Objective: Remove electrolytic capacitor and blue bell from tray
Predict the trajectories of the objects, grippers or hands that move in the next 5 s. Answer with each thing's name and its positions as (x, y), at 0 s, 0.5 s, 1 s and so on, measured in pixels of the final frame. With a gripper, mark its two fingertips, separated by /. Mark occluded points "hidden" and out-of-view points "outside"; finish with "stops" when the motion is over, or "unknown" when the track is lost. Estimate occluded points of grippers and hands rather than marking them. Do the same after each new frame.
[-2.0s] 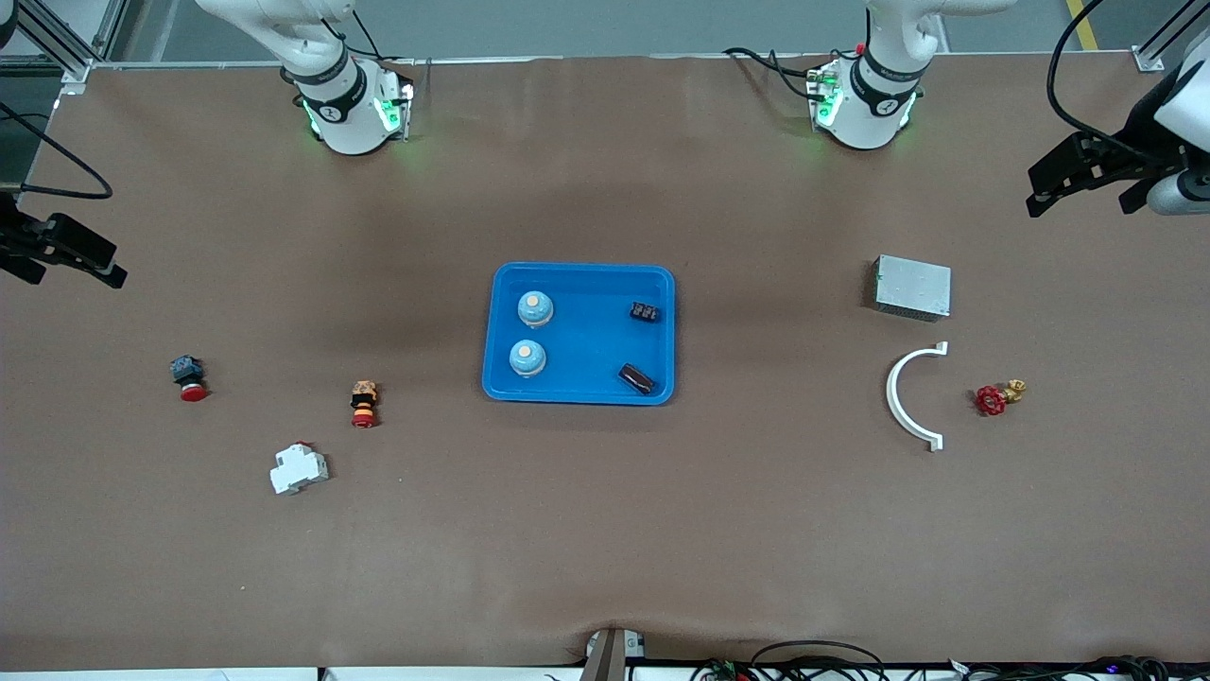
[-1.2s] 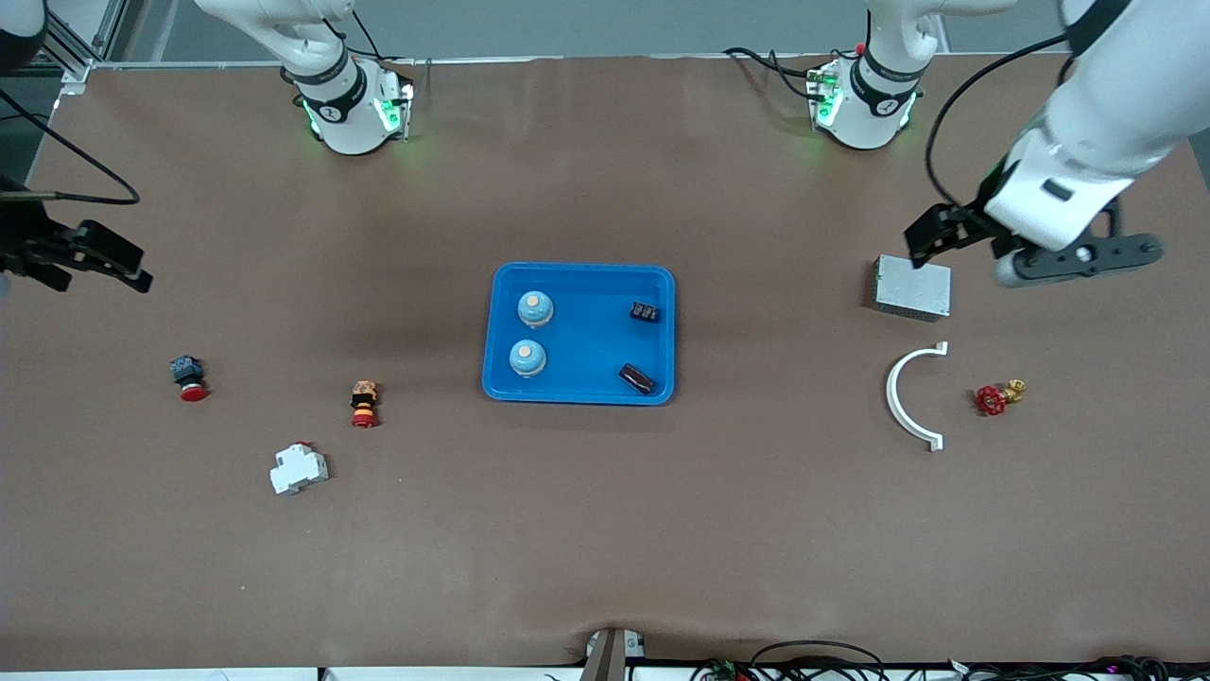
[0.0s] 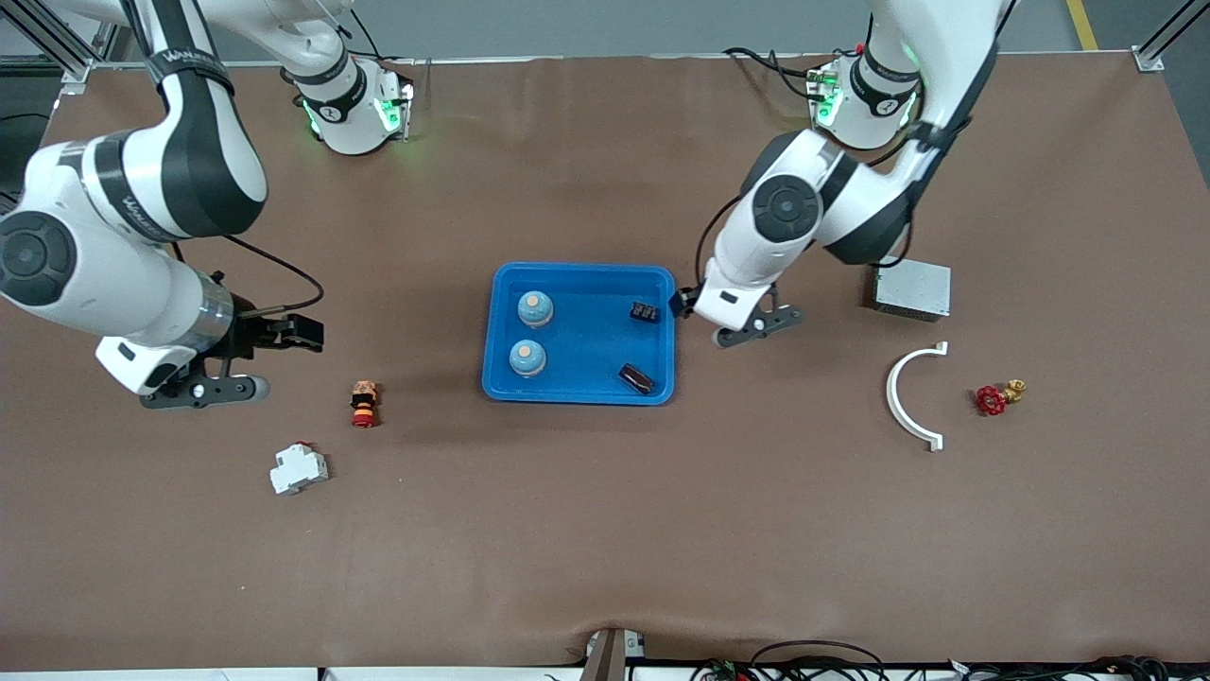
blue bell: (527, 358) (527, 358) (527, 358) (527, 358) (527, 358) (527, 358) (527, 358) (527, 358) (527, 358) (527, 358) (474, 373)
robot's left gripper: (685, 313)/(735, 297) (648, 325)/(680, 300) (638, 332)/(659, 304) (636, 328)/(652, 301) (640, 323)/(649, 310) (651, 349)/(660, 335) (758, 370)/(767, 354) (828, 380)/(838, 365) (892, 386)/(904, 372) (938, 396)/(953, 384) (956, 406)/(970, 395)
robot's right gripper: (254, 352)/(317, 345) (336, 338)/(396, 341) (403, 346)/(460, 348) (464, 333)/(517, 336) (480, 355)/(530, 357) (490, 360)/(539, 362) (494, 361)/(542, 364) (500, 361)/(547, 363) (502, 361)/(550, 362) (513, 363)/(545, 364) (509, 368)/(541, 368)

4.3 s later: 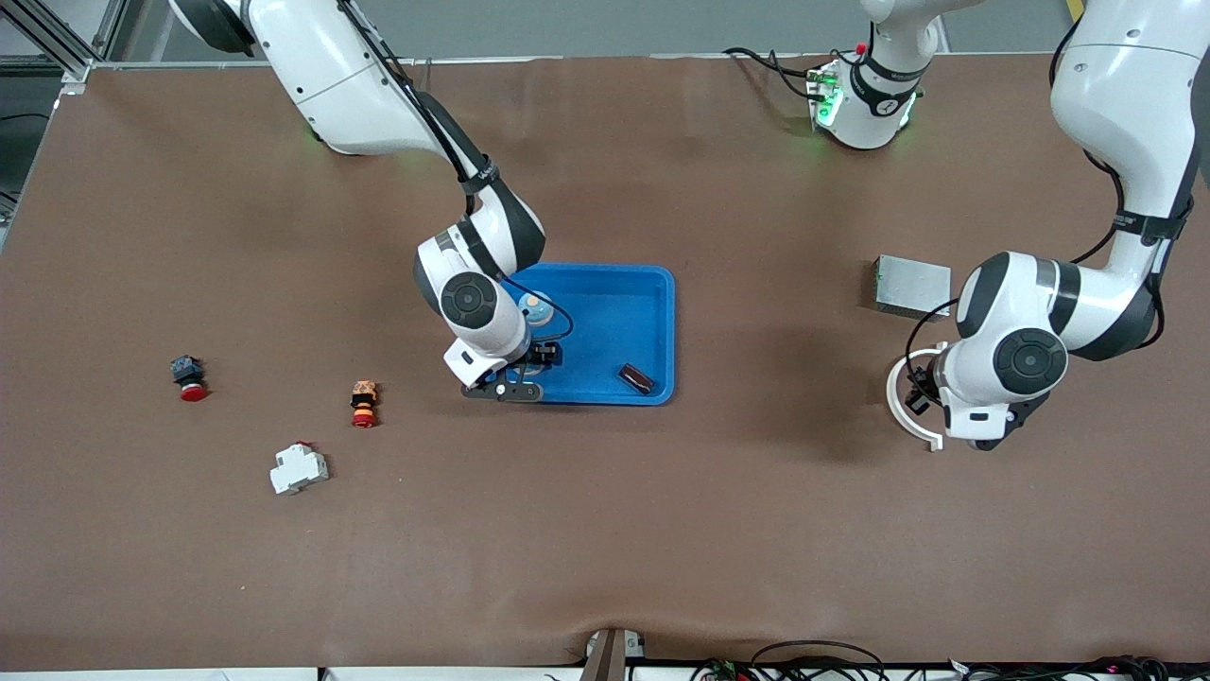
blue bell: (527, 358) (515, 361) (420, 390) (317, 409) (209, 421) (201, 440) (212, 449) stops
dark brown electrolytic capacitor: (637, 380) (637, 380) (637, 380) (637, 380) (637, 380) (637, 380) (637, 380) (637, 380) hidden hidden (652, 399)
robot's left gripper: (920, 389)/(933, 376) (957, 405)/(972, 394) (953, 407)/(968, 395) (940, 412)/(969, 388) (897, 411)/(932, 372) (773, 401)/(803, 361) (667, 407)/(696, 368) (632, 402)/(659, 366) (622, 389)/(643, 363) (629, 385)/(639, 373) (633, 399)/(645, 387)
robot's right gripper: (506, 362)/(549, 363) (513, 365)/(545, 365) (449, 383)/(484, 377) (287, 427)/(322, 409) (171, 440)/(204, 415) (187, 461)/(217, 436) (197, 469)/(226, 445) (201, 472)/(230, 449) (188, 477)/(228, 445) (192, 458)/(238, 426) (233, 421)/(282, 401)

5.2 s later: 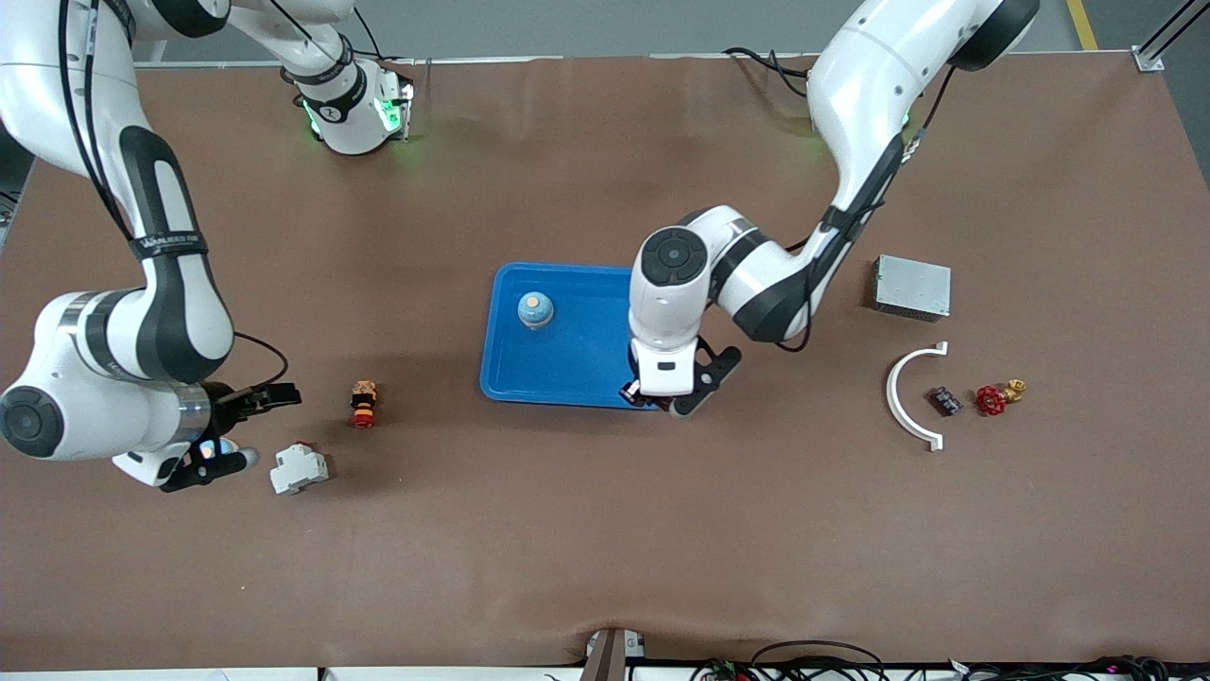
dark brown electrolytic capacitor: (652, 399) hidden hidden hidden hidden (847, 388) stops
robot's left gripper: (647, 401)/(659, 389) (737, 384)/(754, 374) (834, 370)/(853, 362) (848, 377)/(864, 369) (841, 388)/(856, 380) (840, 393)/(860, 382) (853, 408)/(896, 384) (861, 424)/(910, 397) (886, 417)/(944, 392) (945, 372)/(1015, 348) (972, 339)/(1045, 317)
robot's right gripper: (246, 414)/(296, 398) (319, 385)/(373, 381) (411, 358)/(465, 365) (483, 341)/(532, 351) (487, 330)/(536, 340) (500, 314)/(548, 324) (505, 313)/(552, 321) (515, 304)/(562, 311) stops

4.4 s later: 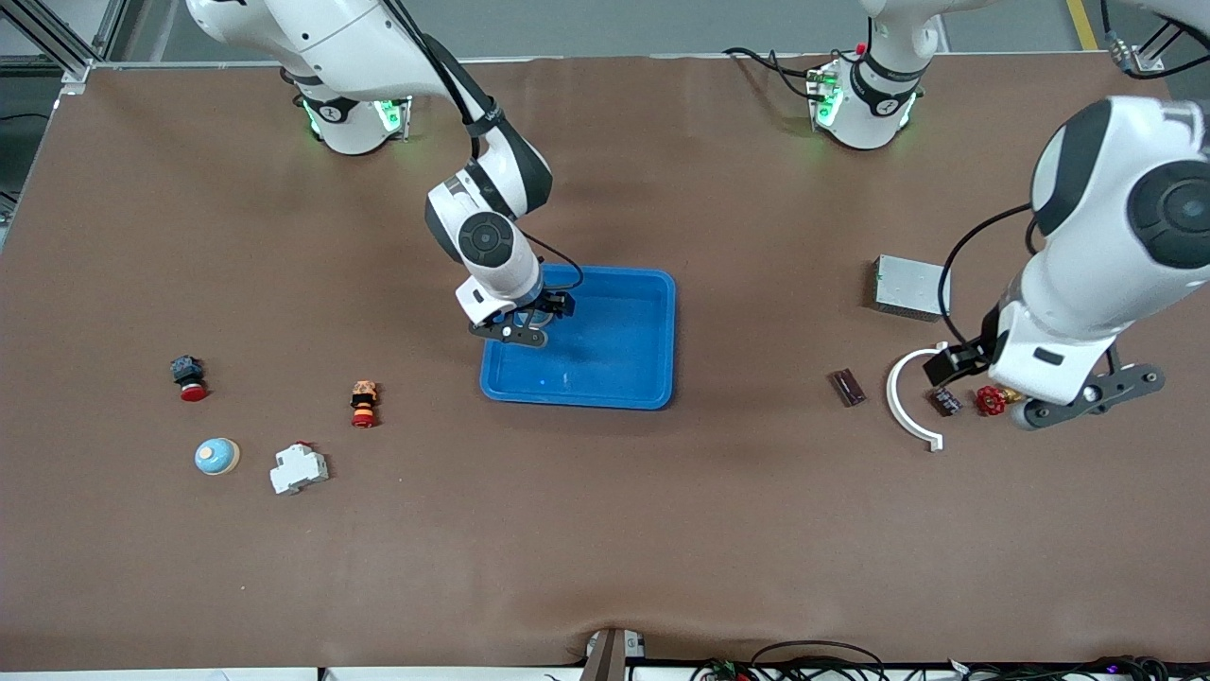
blue bell: (535, 308) (535, 308) (535, 308) (532, 312) (490, 326) (373, 348) (286, 366) (260, 381) (278, 386) stops
robot's left gripper: (942, 380)/(1011, 355) (965, 346)/(1037, 323) (1023, 272)/(1102, 255) (1041, 231)/(1118, 217) (1031, 229)/(1109, 217) (1011, 229)/(1089, 219) stops
robot's right gripper: (513, 305)/(559, 312) (512, 305)/(558, 313) (516, 308)/(556, 315) (520, 310)/(552, 316) (474, 321)/(508, 323) (349, 353)/(385, 344) (270, 372)/(305, 357) (228, 394)/(263, 377) (261, 395)/(293, 378) (265, 393)/(297, 378) (268, 387)/(314, 371)

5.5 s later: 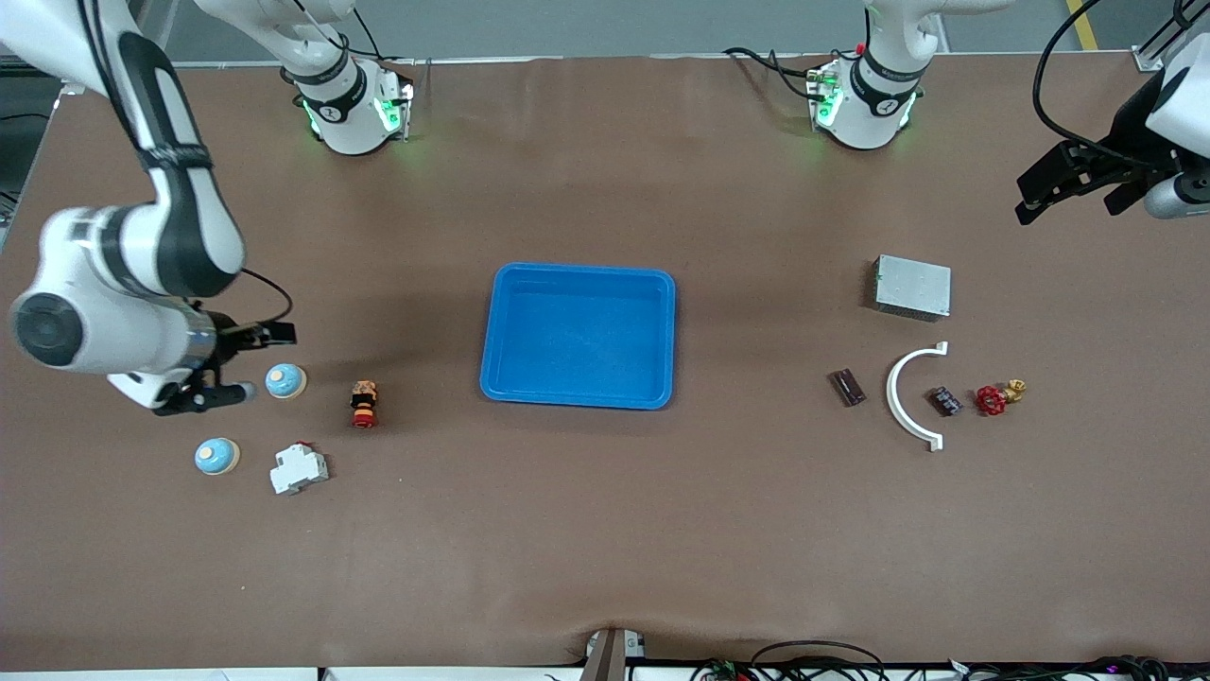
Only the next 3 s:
robot's right gripper: (241, 349)/(294, 339) (147, 309)/(213, 300) (104, 298)/(175, 291) (48, 253)/(129, 252) (62, 243)/(143, 242) (66, 241)/(145, 241) (72, 250)/(148, 250)

